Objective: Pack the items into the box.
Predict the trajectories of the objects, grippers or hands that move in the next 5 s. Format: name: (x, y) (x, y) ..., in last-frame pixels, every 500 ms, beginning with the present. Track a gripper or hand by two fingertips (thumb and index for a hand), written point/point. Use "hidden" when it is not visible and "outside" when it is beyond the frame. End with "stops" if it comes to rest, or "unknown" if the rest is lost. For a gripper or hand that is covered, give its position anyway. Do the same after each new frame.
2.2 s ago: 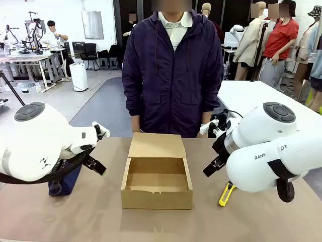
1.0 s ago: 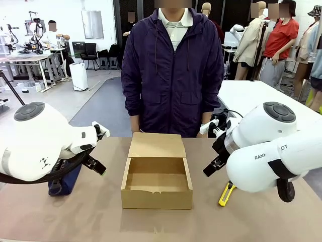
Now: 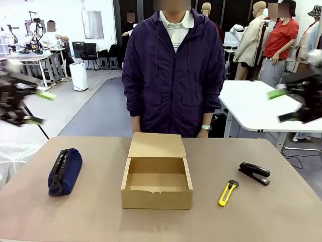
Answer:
hand on the left: (141, 136)/(138, 143) (136, 136)/(133, 143) (130, 137)/(128, 144) (125, 138)/(122, 144) (123, 138)/(120, 145) (124, 138)/(121, 145) (130, 138)/(127, 144) (137, 137)/(134, 143) (140, 135)/(137, 142) stops
hand on the right: (197, 139)/(200, 145) (203, 146)/(208, 153) (208, 152)/(216, 162) (214, 158)/(224, 171) (213, 158)/(224, 171) (210, 155)/(220, 167) (204, 146)/(211, 155) (198, 138)/(202, 143) stops
robot's left gripper: (55, 100)/(46, 122) outside outside outside stops
robot's right gripper: (275, 121)/(266, 99) outside outside outside (304, 155)/(287, 132) (257, 184)/(229, 182) (264, 184)/(236, 187) (258, 198)/(230, 199) (249, 197)/(223, 195) (249, 201)/(223, 193) (243, 202)/(222, 188)

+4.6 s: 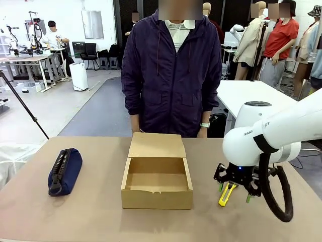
yellow utility knife: (228, 193) (228, 193) (228, 193) (228, 193) (227, 193) (238, 181) (235, 173) (224, 167) (191, 164) (154, 164) (155, 165)
robot's right gripper: (247, 201)/(222, 191) (242, 202)/(221, 188) (239, 201)/(220, 189) (232, 196)/(224, 191) (232, 196)/(226, 192) (240, 188)/(233, 185) (252, 176)/(244, 174) (246, 175)/(238, 173) (191, 157)/(185, 159) (147, 169)/(144, 174) (156, 165)/(155, 170)

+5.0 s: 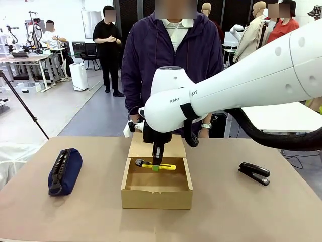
hand on the left: (140, 135)/(137, 142) (141, 134)/(138, 141) (142, 134)/(139, 141) (142, 134)/(139, 141) (142, 134)/(139, 141) (140, 134)/(137, 141) (137, 135)/(134, 142) (131, 137)/(128, 144) (125, 139)/(122, 146) (123, 140)/(120, 146) (127, 139)/(124, 145)
hand on the right: (198, 139)/(201, 144) (199, 139)/(201, 144) (199, 139)/(202, 144) (199, 139)/(201, 144) (200, 139)/(204, 145) (212, 140)/(218, 147) (223, 141)/(233, 150) (224, 142)/(236, 152) stops
robot's right gripper: (156, 165)/(155, 170) (156, 163)/(155, 171) (163, 154)/(156, 168) (205, 139)/(185, 141) (277, 132)/(264, 109) (283, 140)/(277, 112) (283, 136)/(275, 109) (284, 137)/(275, 110) (283, 137)/(275, 110) (260, 155)/(238, 145) (294, 149)/(270, 153)

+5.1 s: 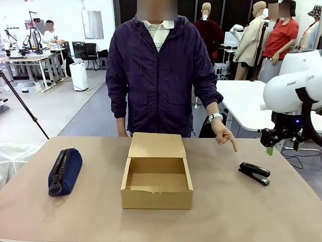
black stapler: (255, 173) (255, 173) (255, 173) (255, 173) (255, 173) (255, 173) (255, 172) (255, 170) (263, 156) (266, 143) (229, 145)
hand on the left: (128, 139)/(125, 145) (135, 138)/(132, 144) (140, 136)/(137, 143) (144, 136)/(141, 143) (144, 135)/(141, 142) (140, 134)/(137, 141) (140, 135)/(137, 142) (139, 136)/(136, 143) stops
hand on the right: (224, 142)/(236, 151) (199, 132)/(203, 137) (201, 136)/(203, 141) (202, 139)/(205, 145) (204, 140)/(206, 146) (195, 140)/(198, 145) stops
robot's right gripper: (294, 150)/(270, 153) (290, 152)/(267, 156) (268, 154)/(256, 162) (267, 156)/(254, 164) (262, 169)/(250, 176) (260, 170)/(250, 177) (256, 173)/(251, 176) (256, 172)/(252, 174) (265, 150)/(261, 152) (273, 144)/(268, 146) (224, 140)/(221, 145)

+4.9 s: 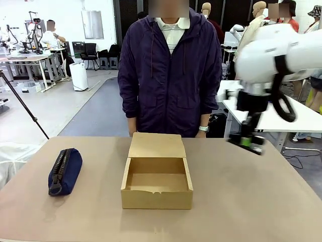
black stapler: (246, 144) (161, 151) (160, 163) (158, 175) (157, 184) stops
hand on the left: (137, 137)/(135, 144) (137, 137)/(135, 144) (138, 137)/(135, 144) (138, 137)/(135, 144) (138, 137)/(135, 144) (138, 137)/(135, 144) (138, 137)/(135, 144) (137, 136)/(134, 143) (140, 119)/(136, 124) (143, 84)/(139, 89) (144, 71)/(137, 66)
hand on the right: (195, 140)/(197, 145) (195, 140)/(198, 145) (195, 140)/(198, 145) (195, 140)/(197, 145) (195, 140)/(197, 145) (195, 140)/(197, 145) (195, 140)/(197, 145) (194, 140)/(197, 145) (189, 122)/(192, 127) (184, 85)/(188, 90) (170, 79)/(179, 73)
robot's right gripper: (244, 141)/(241, 145) (164, 149)/(164, 154) (159, 155)/(160, 161) (160, 174)/(161, 180) (158, 170)/(159, 180) (162, 156)/(162, 171) (216, 118)/(210, 126) (287, 113)/(290, 103) (289, 149)/(294, 134) (299, 142)/(308, 126) (299, 143)/(308, 126)

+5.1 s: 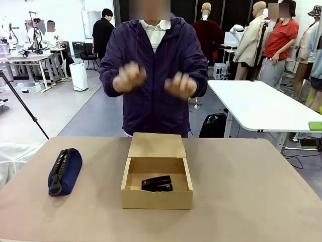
hand on the left: (144, 73)/(136, 65) (151, 147)/(143, 156) (151, 147)/(143, 156) (151, 139)/(144, 147) (150, 127)/(146, 132) (135, 129)/(132, 134) (132, 132)/(130, 138) stops
hand on the right: (167, 83)/(178, 74) (160, 149)/(170, 157) (159, 147)/(167, 155) (157, 137)/(162, 144) (168, 123)/(170, 129) (192, 127)/(194, 133) (198, 131)/(200, 137) stops
robot's left gripper: outside outside outside (77, 118)/(68, 139) (86, 120)/(75, 140) (108, 129)/(100, 148) (126, 136)/(120, 153) (139, 135)/(133, 151) (138, 134)/(135, 151) (140, 139)/(138, 150) (140, 134)/(137, 145)
robot's right gripper: (299, 143)/(308, 126) (299, 143)/(308, 126) (297, 144)/(306, 127) (234, 155)/(228, 143) (226, 157)/(218, 145) (207, 155)/(198, 143) (196, 158)/(188, 144) (186, 158)/(179, 144) (181, 151)/(178, 136) (179, 149)/(177, 140) (179, 142)/(177, 134)

